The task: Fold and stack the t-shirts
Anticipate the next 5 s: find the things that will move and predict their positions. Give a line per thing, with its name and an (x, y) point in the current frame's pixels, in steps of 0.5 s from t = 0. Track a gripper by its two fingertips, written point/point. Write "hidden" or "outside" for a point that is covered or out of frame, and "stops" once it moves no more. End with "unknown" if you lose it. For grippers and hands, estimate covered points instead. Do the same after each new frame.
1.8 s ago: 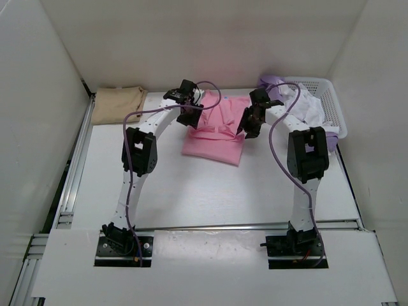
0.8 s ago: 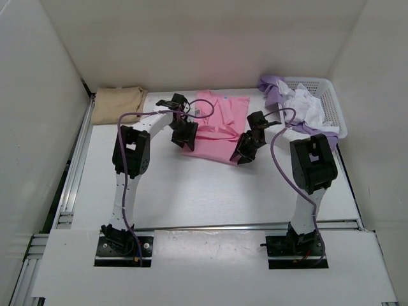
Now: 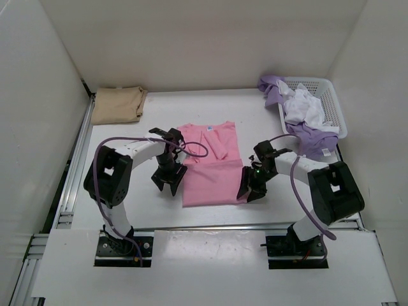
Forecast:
pink t-shirt: (212, 165) (212, 165) (212, 165) (212, 166) (213, 166) (215, 165) (215, 162) (216, 154) stops
robot's left gripper: (163, 190)/(174, 194) (173, 174)/(187, 184) (173, 205)/(185, 212) (185, 201)/(188, 203) (185, 194)/(185, 194) (175, 175)/(175, 175) (188, 142)/(188, 142) (188, 132)/(191, 133) (173, 115)/(182, 117) (191, 129)/(203, 133) (195, 129)/(199, 130)
robot's right gripper: (238, 197)/(246, 200) (244, 201)/(254, 205) (237, 198)/(246, 203) (238, 198)/(244, 202) (242, 194)/(242, 194) (241, 189)/(241, 189) (247, 170)/(247, 170) (245, 150)/(247, 151) (247, 132)/(252, 134) (242, 152)/(252, 156) (242, 150)/(248, 152)

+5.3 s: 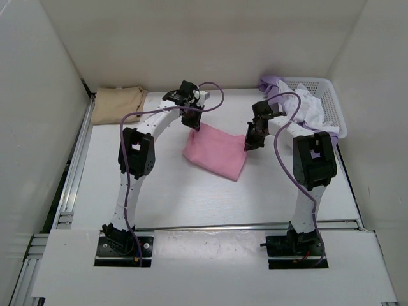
pink t-shirt: (216, 151) (213, 142) (212, 140) (207, 136) (206, 136) (205, 135) (203, 134) (203, 134) (204, 138) (182, 131) (156, 119)
robot's left gripper: (198, 130)/(198, 130) (191, 123)/(191, 123) (181, 125)/(191, 127) (172, 110)/(182, 112) (177, 145)/(181, 146) (172, 141)/(183, 144) (164, 130)/(178, 131) (175, 132)/(187, 132) (192, 140)/(192, 140) (156, 127)/(156, 127) (135, 102)/(135, 102)
robot's right gripper: (246, 149)/(246, 149) (242, 133)/(242, 133) (241, 131)/(249, 133) (235, 128)/(235, 128) (229, 130)/(229, 130) (229, 118)/(229, 118) (232, 125)/(238, 128) (229, 141)/(236, 145) (231, 141)/(238, 145) (253, 134)/(261, 137) (258, 142)/(266, 145)

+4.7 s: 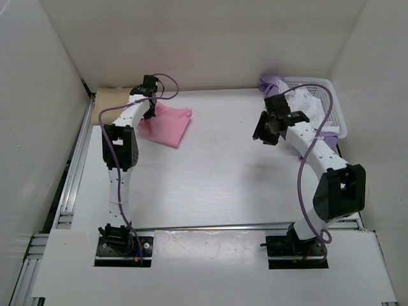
pink t-shirt: (165, 124) (149, 116) (129, 111) (123, 113) (118, 114) stops
white t-shirt: (305, 108) (305, 108) (305, 108) (305, 108) (305, 108) (307, 109) (311, 110) (304, 112) (189, 127) (168, 168) (172, 164)
robot's left gripper: (143, 118)/(143, 118) (127, 101)/(127, 101) (104, 95)/(104, 94) (88, 107)/(99, 105) (84, 113)/(102, 111) (123, 99)/(143, 98) (130, 115)/(150, 116) (120, 138)/(142, 139) (111, 142)/(133, 142) (112, 164)/(134, 165) (112, 188)/(133, 190)
robot's right gripper: (255, 138)/(264, 141) (259, 144)/(268, 146) (261, 144)/(270, 146) (260, 144)/(269, 147) (261, 138)/(272, 141) (304, 97)/(316, 104) (315, 107)/(315, 107) (319, 62)/(319, 62) (230, 74)/(232, 74) (221, 150)/(235, 150) (190, 176)/(201, 174)

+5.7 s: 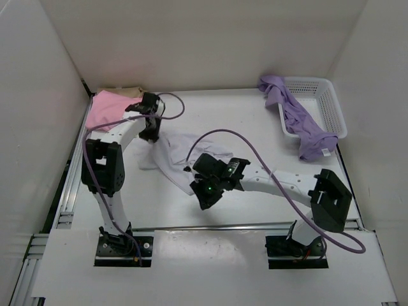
white t-shirt: (178, 157) (183, 158) (188, 159) (189, 162) (177, 179) (172, 185) (172, 179) (173, 179) (175, 180) (178, 178) (181, 175)
robot's left gripper: (149, 141)/(154, 142) (166, 145)/(180, 151) (187, 164)/(199, 171) (190, 174)/(190, 174) (160, 182)/(160, 182) (148, 195)/(148, 195) (142, 194)/(142, 194) (144, 200)/(146, 200) (146, 206)/(147, 206) (146, 207)/(147, 207) (144, 196)/(144, 196)
robot's right gripper: (202, 207)/(205, 204) (226, 153)/(236, 155) (229, 161)/(238, 164) (232, 167)/(232, 167) (219, 192)/(229, 190) (177, 184)/(185, 179) (204, 183)/(204, 183) (258, 201)/(262, 204) (199, 167)/(205, 165) (199, 182)/(201, 181) (215, 156)/(215, 156)

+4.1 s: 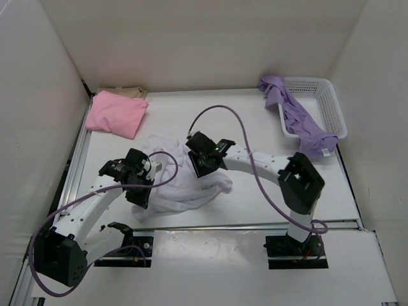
white t-shirt: (175, 180) (178, 178) (181, 175) (193, 154) (207, 128) (201, 160) (207, 148) (224, 73) (214, 126) (203, 161) (203, 159)
robot's left gripper: (146, 206)/(147, 207) (147, 206)/(147, 206) (144, 194)/(144, 194) (131, 97)/(131, 97) (139, 148)/(139, 148) (129, 195)/(129, 195) (148, 122)/(148, 122) (132, 49)/(132, 49) (139, 144)/(139, 144) (133, 192)/(133, 192) (134, 170)/(134, 170)
robot's right gripper: (198, 173)/(204, 171) (201, 182)/(201, 182) (218, 149)/(218, 149) (295, 83)/(295, 83) (280, 160)/(280, 160) (265, 194)/(265, 194) (268, 111)/(268, 111) (312, 31)/(312, 31) (273, 162)/(273, 162) (265, 197)/(265, 197) (255, 161)/(255, 161)

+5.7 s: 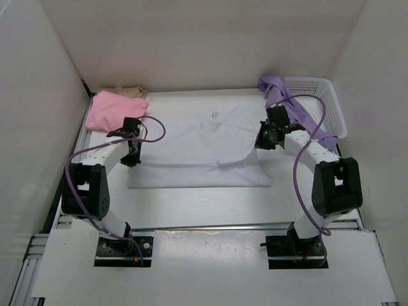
white t-shirt: (203, 153) (203, 153) (203, 153) (202, 158) (204, 167) (207, 175) stops
robot's left gripper: (131, 166)/(131, 166) (112, 157)/(131, 157) (119, 177)/(137, 175) (132, 181)/(132, 181) (111, 198)/(127, 198) (201, 163)/(210, 172) (233, 184)/(236, 189) (226, 179)/(227, 181) (212, 167)/(220, 176) (117, 185)/(137, 188) (126, 180)/(140, 180)
robot's right gripper: (256, 146)/(256, 146) (251, 139)/(261, 142) (262, 177)/(275, 183) (265, 182)/(265, 182) (271, 209)/(271, 209) (270, 208)/(270, 208) (272, 208)/(272, 208) stops

